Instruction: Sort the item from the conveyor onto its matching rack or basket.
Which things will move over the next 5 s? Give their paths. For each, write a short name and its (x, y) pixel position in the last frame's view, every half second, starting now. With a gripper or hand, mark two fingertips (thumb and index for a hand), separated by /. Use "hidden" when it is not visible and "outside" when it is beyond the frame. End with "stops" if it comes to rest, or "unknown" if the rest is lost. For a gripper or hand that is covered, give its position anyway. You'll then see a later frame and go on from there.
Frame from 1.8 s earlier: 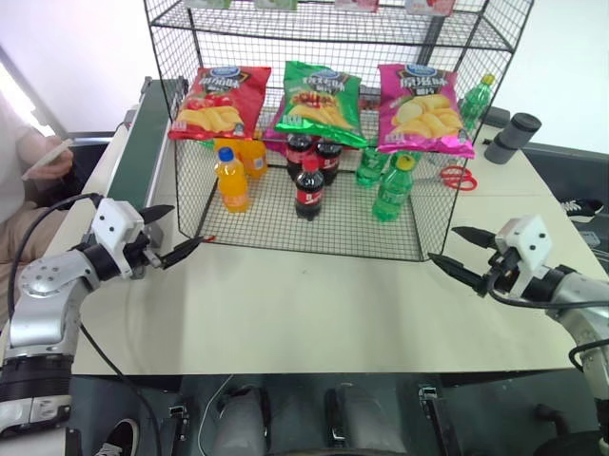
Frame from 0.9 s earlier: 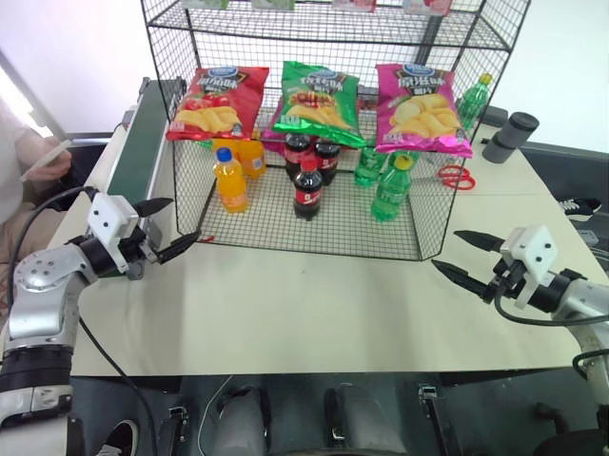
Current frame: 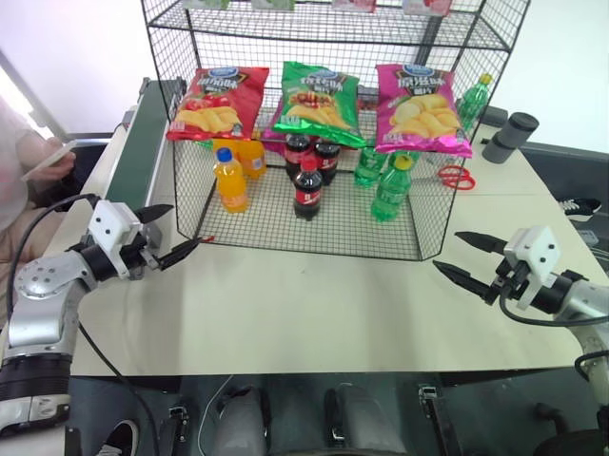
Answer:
green chip bag: (319, 103) (319, 103) (328, 105) (158, 87) (58, 95) (101, 85) (148, 74) (154, 102) (149, 110) (142, 122) (137, 135)
left gripper: (174, 206)/(203, 237) (176, 206)/(204, 237) (183, 208)/(209, 239) (189, 207)/(216, 239) (195, 212)/(221, 244) (197, 220)/(224, 251) (198, 224)/(225, 254) (198, 225)/(226, 256) (202, 224)/(228, 256) (201, 222)/(226, 254) (178, 215)/(209, 246)
right gripper: (454, 233)/(432, 260) (455, 234)/(433, 261) (456, 235)/(433, 262) (467, 231)/(444, 259) (471, 236)/(448, 265) (473, 247)/(452, 279) (480, 257)/(459, 290) (481, 263)/(461, 296) (481, 259)/(460, 292) (474, 248)/(452, 283) (447, 229)/(426, 266)
hand on the left: outside (259, 88)/(271, 70) (299, 89)/(315, 82) outside outside (84, 54)/(102, 57) (147, 69)/(163, 80) (103, 155)/(111, 166) (22, 252)/(20, 269) (29, 264)/(28, 285) outside
hand on the right: (59, 142)/(74, 156) (65, 150)/(81, 165) outside outside (69, 158)/(85, 169) outside (65, 149)/(87, 163) (65, 150)/(84, 165) (61, 144)/(79, 158) (55, 146)/(68, 159) (54, 147)/(64, 162)

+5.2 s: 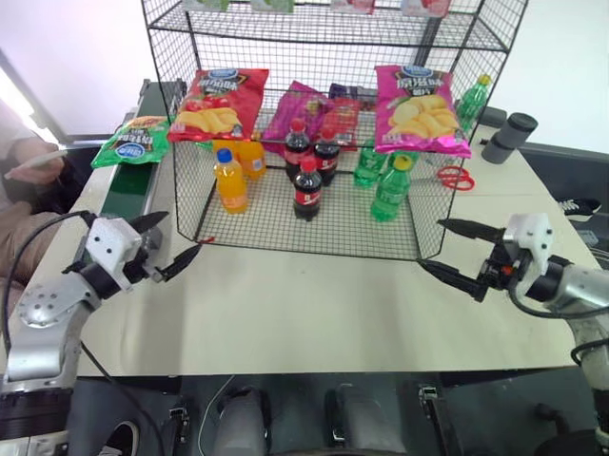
green chip bag: (134, 141) (128, 157) (121, 174) (114, 193) (108, 214) (101, 236) (94, 238) (95, 198) (149, 222) (261, 223) (277, 242)
left gripper: (169, 212)/(202, 243) (113, 217)/(151, 255) (69, 236)/(104, 276) (58, 231)/(91, 272) (58, 233)/(91, 274) (66, 230)/(97, 276) (93, 249)/(93, 260) (78, 215)/(86, 222) (146, 232)/(143, 239) (226, 226)/(221, 232) (242, 239)/(236, 243)
right gripper: (437, 221)/(416, 259) (364, 212)/(349, 256) (329, 235)/(324, 281) (330, 239)/(324, 286) (332, 240)/(326, 287) (335, 238)/(329, 283) (344, 231)/(336, 276) (345, 229)/(336, 274) (358, 232)/(351, 274) (371, 251)/(389, 287) (350, 270)/(368, 311)
hand on the right: (53, 147)/(63, 163) (49, 151)/(58, 165) (51, 147)/(68, 160) (50, 146)/(70, 155) stops

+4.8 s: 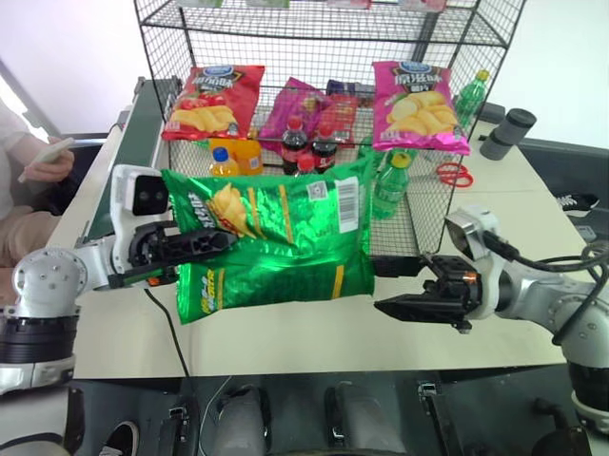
green chip bag: (275, 239) (280, 245) (282, 244) (288, 235) (303, 180) (324, 127) (338, 105) (332, 103) (323, 101) (314, 101) (312, 103)
left gripper: (238, 237)/(232, 241) (247, 242)/(242, 246) (249, 240)/(243, 244) (243, 241)/(229, 234) (210, 220)/(218, 232) (199, 200)/(226, 222) (206, 192)/(239, 216) (212, 190)/(247, 213) (214, 190)/(251, 213) (215, 193)/(253, 216) (216, 194)/(254, 217)
right gripper: (354, 263)/(373, 304) (344, 279)/(360, 321) (344, 285)/(349, 301) (346, 280)/(348, 285) (361, 221)/(360, 226) (381, 120)/(379, 126) (398, 85)/(462, 96) (387, 105)/(458, 116) (373, 113)/(439, 124) (363, 106)/(429, 117) (351, 97)/(403, 115)

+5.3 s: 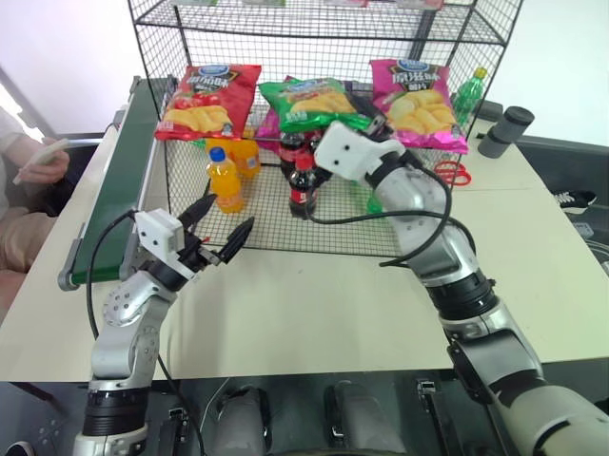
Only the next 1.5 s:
right gripper: (343, 92)/(383, 116) (316, 126)/(376, 122) (318, 112)/(372, 116) (326, 95)/(370, 114)

